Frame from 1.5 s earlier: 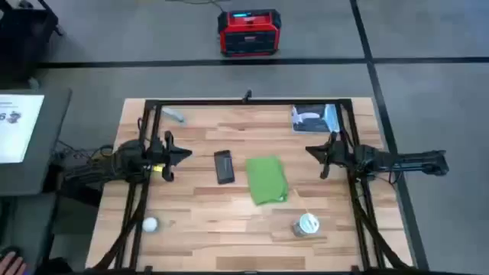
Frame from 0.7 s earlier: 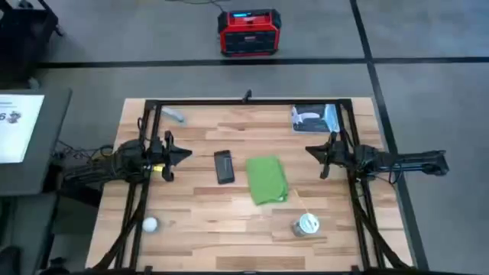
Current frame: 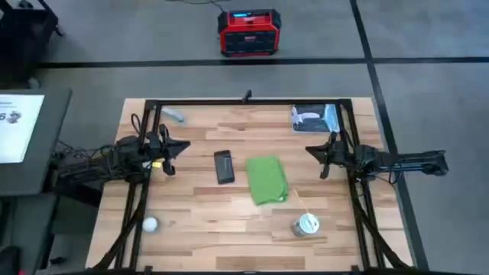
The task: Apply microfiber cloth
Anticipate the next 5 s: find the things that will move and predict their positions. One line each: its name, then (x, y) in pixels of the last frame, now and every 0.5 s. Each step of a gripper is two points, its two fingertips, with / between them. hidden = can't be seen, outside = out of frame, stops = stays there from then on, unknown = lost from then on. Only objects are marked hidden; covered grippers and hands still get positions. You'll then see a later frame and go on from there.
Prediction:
left gripper: (190, 144)/(190, 142) (201, 147)/(201, 146) (212, 151)/(212, 150) (214, 159)/(214, 157) (215, 163)/(215, 160) (215, 163)/(215, 160) stops
right gripper: (306, 147)/(306, 149) (306, 147)/(306, 149) (306, 147)/(306, 149) (306, 147)/(306, 149) (306, 146)/(306, 147) (306, 144)/(306, 146) (303, 147)/(303, 148) (297, 150)/(297, 151) (276, 153)/(276, 154) (256, 156)/(256, 157) (243, 160)/(243, 162)

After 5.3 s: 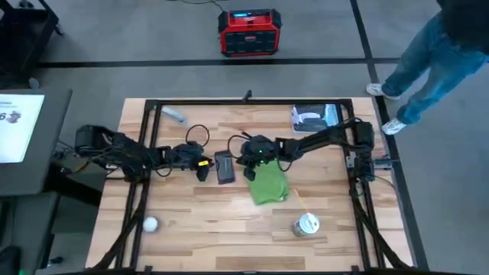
black smartphone: (224, 167) (224, 167) (224, 167) (220, 167) (216, 166) (216, 163) (217, 161) (216, 157) (215, 152) (222, 148) (236, 148)
left gripper: (214, 165)/(212, 159) (215, 166)/(212, 159) (215, 166)/(212, 159) (214, 164)/(212, 158) (213, 164)/(211, 157) (213, 164)/(211, 158) (212, 162)/(212, 157) (212, 160)/(213, 155) (213, 156)/(216, 152) (222, 151)/(226, 148) (236, 150)/(240, 147)
right gripper: (236, 160)/(236, 162) (236, 159)/(236, 160) (233, 163)/(233, 164) (228, 164)/(228, 166) (223, 164)/(223, 167) (223, 163)/(223, 165) (227, 159)/(227, 162) (238, 146)/(238, 148) (259, 129)/(259, 130) (296, 132)/(296, 133) (310, 154)/(310, 156)

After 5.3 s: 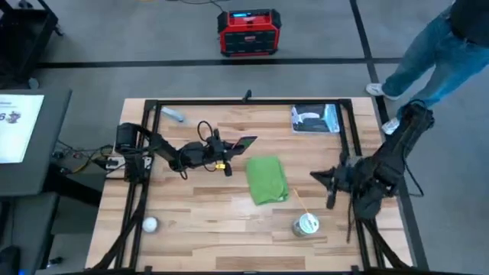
black smartphone: (240, 147) (240, 148) (241, 152) (242, 155) (242, 156) (242, 157) (242, 156) (239, 153) (237, 159) (234, 161) (234, 162)
spray can with yellow straw: (306, 225) (306, 225) (306, 225) (305, 224) (305, 223) (302, 214) (298, 207) stops
left gripper: (240, 150)/(244, 147) (240, 152)/(244, 148) (241, 156)/(245, 152) (241, 159)/(245, 155) (241, 161)/(245, 157) (241, 161)/(245, 157) (241, 160)/(245, 156) (241, 158)/(243, 153) (239, 162)/(240, 158) stops
right gripper: (309, 173)/(309, 174) (316, 211)/(316, 212) (316, 230)/(316, 231) (313, 232)/(313, 234) (310, 232)/(310, 233) (307, 222)/(307, 224) (305, 212)/(305, 213) (311, 201)/(311, 203) (317, 181)/(317, 182) (306, 177)/(306, 180) (302, 181)/(302, 184)

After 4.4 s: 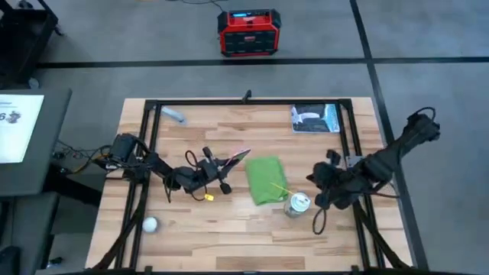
black smartphone: (234, 161) (234, 162) (234, 162) (234, 163) (233, 165) (235, 166) (237, 167) (237, 167) (236, 169) (234, 175) (232, 182)
left gripper: (237, 163)/(237, 159) (237, 164)/(237, 159) (237, 164)/(237, 160) (237, 164)/(237, 160) (236, 167)/(236, 163) (239, 168)/(238, 164) (241, 169)/(240, 166) (241, 169)/(240, 166) (241, 170)/(239, 167) (237, 177)/(236, 174) (237, 184)/(235, 181)
right gripper: (306, 176)/(306, 179) (303, 180)/(303, 183) (299, 184)/(299, 187) (295, 188)/(295, 191) (294, 188)/(294, 192) (294, 189)/(294, 192) (295, 190)/(295, 193) (296, 186)/(296, 189) (312, 175)/(312, 177) (317, 195)/(317, 197) (303, 219)/(303, 221)

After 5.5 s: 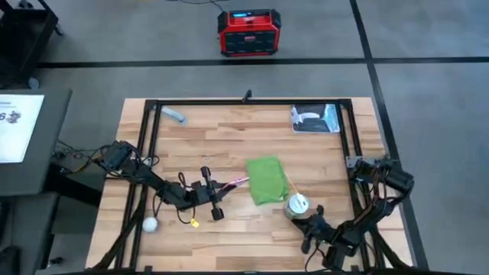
black smartphone: (231, 184) (231, 187) (231, 188) (227, 188) (225, 188) (225, 189) (225, 189) (224, 182) (224, 169) (229, 166) (232, 165)
green microfiber cloth: (267, 180) (266, 180) (265, 180) (264, 180) (264, 180) (264, 180) (264, 179) (263, 175) (258, 179) (250, 191) (246, 188)
spray can with yellow straw: (296, 205) (297, 192) (297, 184) (297, 182) (297, 180) (297, 180) stops
left gripper: (236, 186)/(235, 183) (235, 189)/(235, 186) (234, 190)/(233, 186) (230, 191)/(229, 187) (228, 191)/(228, 188) (228, 192)/(227, 188) (228, 192)/(227, 188) (226, 186)/(226, 182) (226, 174)/(227, 170) (229, 171)/(231, 167) (231, 170)/(233, 167)
right gripper: (292, 219)/(291, 221) (295, 205)/(294, 206) (296, 207)/(295, 208) (284, 208)/(283, 210) (271, 204)/(268, 208) (266, 199)/(260, 208) (268, 193)/(261, 206) (267, 188)/(261, 195) (261, 184)/(259, 186) (254, 182)/(252, 184) (251, 180)/(249, 182)

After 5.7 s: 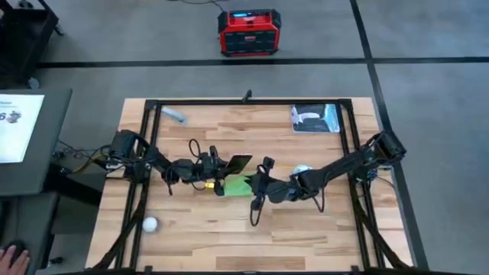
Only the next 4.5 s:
green microfiber cloth: (240, 184) (245, 166) (243, 174) (243, 172) (244, 168) (245, 170) (247, 169) (249, 167) (252, 164) (258, 160)
right gripper: (246, 176)/(244, 180) (248, 157)/(246, 159) (246, 167)/(245, 168) (246, 164)/(244, 166) (247, 160)/(246, 162) (249, 162)/(248, 163) (250, 160)/(249, 162) (252, 159)/(250, 160) (255, 154)/(253, 156) (261, 145)/(259, 147)

